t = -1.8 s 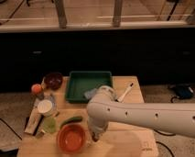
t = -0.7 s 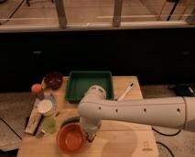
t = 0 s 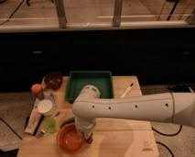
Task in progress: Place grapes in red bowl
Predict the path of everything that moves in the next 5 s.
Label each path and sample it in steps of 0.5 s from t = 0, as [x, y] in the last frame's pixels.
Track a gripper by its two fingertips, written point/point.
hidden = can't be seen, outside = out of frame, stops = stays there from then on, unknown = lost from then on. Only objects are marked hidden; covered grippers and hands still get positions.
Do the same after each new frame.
bunch of dark grapes: [87, 137] [85, 137] [83, 136] [83, 135] [82, 133] stops
robot's right gripper: [85, 138]/[83, 137] [81, 138]/[79, 137] [78, 137]/[76, 136] [78, 136]/[74, 134] [77, 134]/[73, 133] [79, 135]/[72, 132] [80, 135]/[72, 131] [80, 135]/[72, 131] [80, 135]/[72, 131] [79, 135]/[73, 132] [80, 135]/[73, 133]

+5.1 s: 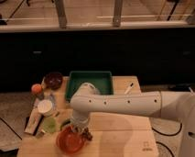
bunch of dark grapes: [83, 132] [83, 132] [82, 132] [82, 132] [82, 132] [83, 132] [83, 132] [82, 132] [78, 132] [76, 132] [75, 133]
robot's right gripper: [80, 135]/[73, 133] [80, 135]/[73, 133] [79, 135]/[73, 133] [79, 135]/[73, 133] [79, 135]/[73, 133] [79, 135]/[73, 133] [80, 135]/[73, 133] [76, 134]/[75, 134] [72, 136]/[70, 136] [69, 138]/[67, 138] [69, 139]/[65, 139]

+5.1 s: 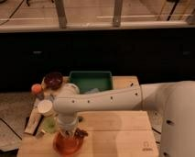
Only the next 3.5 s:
bunch of dark grapes: [75, 133] [75, 133] [76, 137] [71, 142] stops
robot's right gripper: [71, 139]/[64, 138] [78, 140]/[57, 137] [81, 140]/[56, 136] stops

